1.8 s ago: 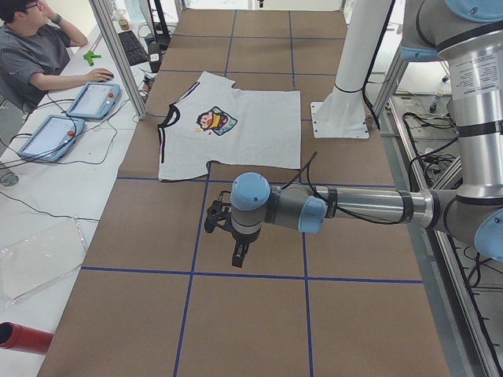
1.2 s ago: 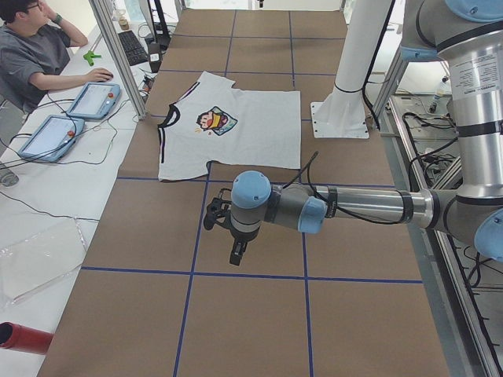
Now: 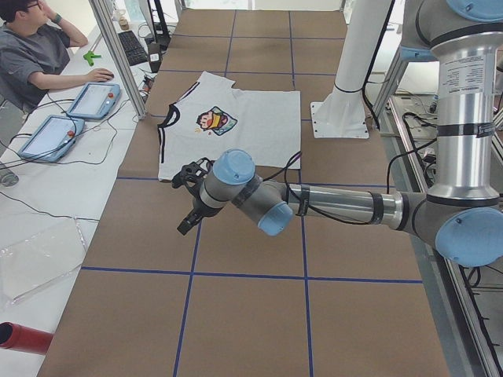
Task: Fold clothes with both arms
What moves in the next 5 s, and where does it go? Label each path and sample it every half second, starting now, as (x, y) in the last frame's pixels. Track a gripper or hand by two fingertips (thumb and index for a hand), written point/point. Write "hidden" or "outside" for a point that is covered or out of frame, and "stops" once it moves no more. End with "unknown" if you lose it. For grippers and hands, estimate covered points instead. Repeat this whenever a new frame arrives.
hand on the left: (39, 9)/(37, 2) (38, 9)/(36, 2) (37, 9)/(35, 2) (36, 10)/(33, 3) (35, 10)/(31, 4) (33, 12)/(28, 6) (32, 14)/(26, 8) (33, 17)/(27, 11) stops
hand on the right: (105, 71)/(113, 75) (105, 71)/(113, 75) (105, 71)/(113, 75) (105, 71)/(113, 75) (105, 71)/(113, 75) (103, 69)/(111, 73) (90, 61)/(97, 63) (62, 44)/(69, 42) (34, 27)/(41, 22) (24, 22)/(30, 15) (22, 22)/(28, 16)
robot's right gripper: (234, 0)/outside (216, 16)/(213, 9) (198, 51)/(198, 45) (197, 72)/(198, 66) (200, 75)/(201, 69) (201, 76)/(202, 71) (202, 76)/(203, 73) (203, 75)/(203, 74) (202, 73)/(202, 73) (198, 72)/(198, 72) (195, 83)/(195, 82)

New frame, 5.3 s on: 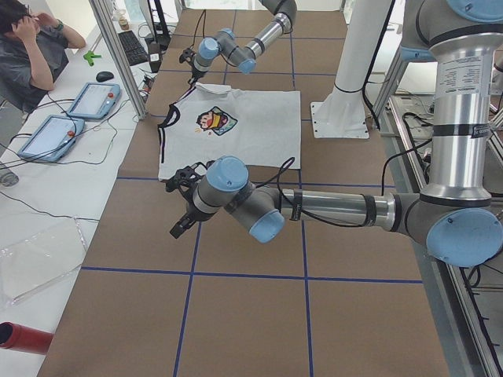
hand on the right: (21, 23)/(26, 16) (7, 29)/(4, 24) (13, 28)/(18, 27) (17, 28)/(27, 28) (16, 28)/(25, 29) (14, 27)/(23, 28) (14, 28)/(22, 29) (11, 28)/(14, 26) (8, 28)/(6, 24) stops
robot's left gripper: (177, 233)/(198, 214) (177, 232)/(197, 214) (176, 231)/(197, 212) (173, 220)/(193, 201) (178, 200)/(188, 178) (184, 178)/(186, 162) (177, 174)/(178, 162) (164, 181)/(165, 170) (157, 181)/(159, 171) (159, 180)/(161, 170) (163, 179)/(164, 171)
robot's right gripper: (192, 86)/(192, 86) (190, 87)/(190, 87) (186, 89)/(191, 83) (190, 64)/(194, 54) (210, 30)/(210, 23) (216, 25)/(216, 19) stops

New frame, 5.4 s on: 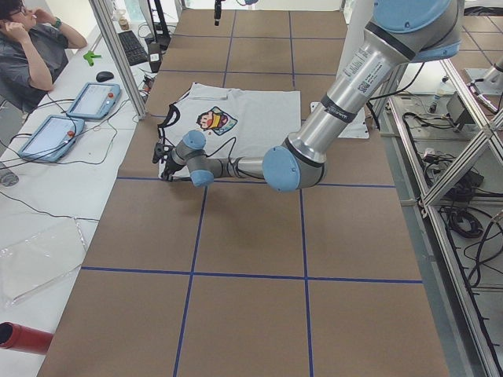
hand on the left: (31, 16)/(26, 11) (32, 16)/(26, 11) (32, 16)/(26, 12) (32, 16)/(27, 12) (32, 17)/(27, 12) (32, 17)/(27, 12) (32, 17)/(27, 13) (32, 18)/(27, 13) (32, 18)/(27, 13) (47, 46)/(45, 46) (63, 76)/(65, 81)
hand on the right: (7, 28)/(3, 24) (8, 27)/(8, 21) (10, 26)/(13, 18) (11, 25)/(18, 15) (13, 25)/(20, 16) (15, 24)/(22, 17) (17, 24)/(24, 17) (18, 24)/(25, 18) (19, 24)/(26, 19) (43, 34)/(49, 34) (69, 46)/(75, 50)
robot's left gripper: (163, 177)/(164, 174) (162, 168)/(163, 167) (162, 151)/(162, 151) (173, 139)/(173, 138) (175, 138)/(175, 137) (184, 140)/(187, 128) (212, 137)/(215, 120) (262, 143)/(261, 126) (292, 153)/(289, 142) (299, 165)/(294, 155) (299, 169)/(294, 158)
robot's right gripper: (217, 26)/(216, 20) (216, 26)/(216, 20) (217, 26)/(216, 20) (217, 27)/(216, 20) (216, 28)/(215, 22) (216, 33)/(217, 27) (238, 55)/(241, 50) (275, 70)/(279, 65) (290, 73)/(295, 69) stops

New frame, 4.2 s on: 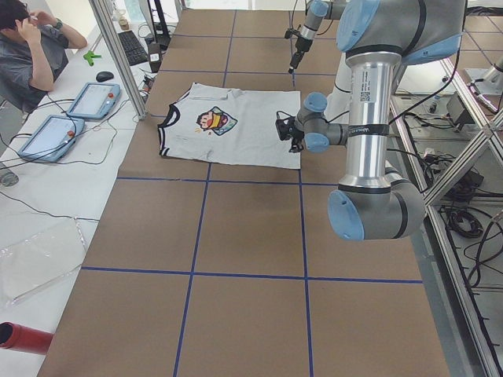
hand on the left: (32, 18)/(27, 13) (54, 60)/(54, 62) (63, 76)/(65, 81) stops
hand on the right: (19, 24)/(26, 19) (55, 39)/(60, 41) (70, 46)/(76, 51) (72, 49)/(78, 54) stops
robot's left gripper: (297, 158)/(293, 147) (299, 167)/(294, 156) (299, 169)/(294, 159) (299, 170)/(295, 160) (298, 168)/(295, 161) (297, 168)/(295, 163) (296, 161)/(296, 161) (296, 150)/(296, 149) stops
robot's right gripper: (291, 74)/(295, 69) (292, 74)/(296, 70) (293, 75)/(297, 70) (293, 75)/(297, 70) (293, 74)/(297, 70) (293, 75)/(297, 70) (295, 77)/(300, 73) (297, 85)/(302, 81) (297, 90)/(303, 85) (296, 92)/(302, 87) (293, 92)/(298, 88)

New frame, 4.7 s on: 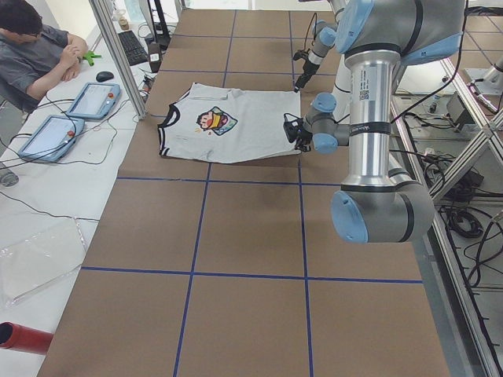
robot's left gripper: (296, 148)/(296, 148) (296, 148)/(296, 148) (296, 148)/(296, 148) (296, 149)/(296, 148) (296, 148)/(296, 148) (296, 147)/(296, 147) (296, 146)/(296, 146) (296, 146)/(296, 146) (296, 146)/(296, 146) (296, 146)/(296, 146) (305, 126)/(305, 126)
robot's right gripper: (294, 92)/(300, 88) (292, 93)/(297, 89) (291, 96)/(296, 92) (291, 95)/(293, 93) (293, 95)/(295, 93) (294, 95)/(297, 92) (296, 94)/(298, 92) (297, 94)/(299, 92) (297, 94)/(299, 92) (298, 89)/(298, 89) (305, 58)/(305, 58)

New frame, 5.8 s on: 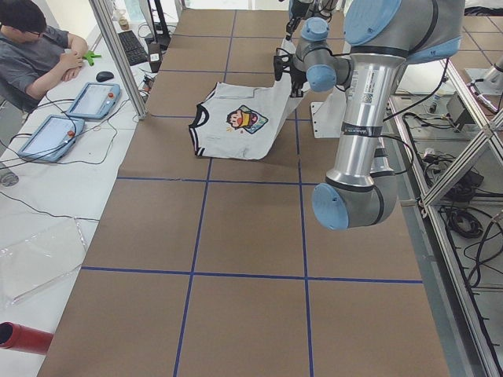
white printed t-shirt: (244, 116) (238, 119) (232, 121) (229, 123) stops
hand on the left: (63, 75)/(63, 81) (63, 75)/(63, 81) (63, 75)/(63, 81) (63, 75)/(63, 81) (63, 75)/(63, 81) (63, 75)/(63, 81) (63, 75)/(63, 81) (59, 71)/(60, 77) (48, 58)/(51, 65) (37, 44)/(42, 53) (29, 35)/(36, 44)
robot's left gripper: (282, 97)/(282, 97) (238, 106)/(238, 106) (211, 120)/(211, 120) (195, 140)/(195, 140) (193, 146)/(193, 146) (193, 147)/(193, 143) (208, 145)/(213, 130) (241, 152)/(244, 136) (250, 160)/(251, 145) (250, 162)/(251, 149) (252, 161)/(253, 153)
robot's right gripper: (281, 41)/(281, 41) (247, 58)/(247, 58) (225, 67)/(225, 67) (218, 75)/(218, 75) (216, 79)/(216, 79) (215, 80)/(217, 78) (215, 77)/(221, 69) stops

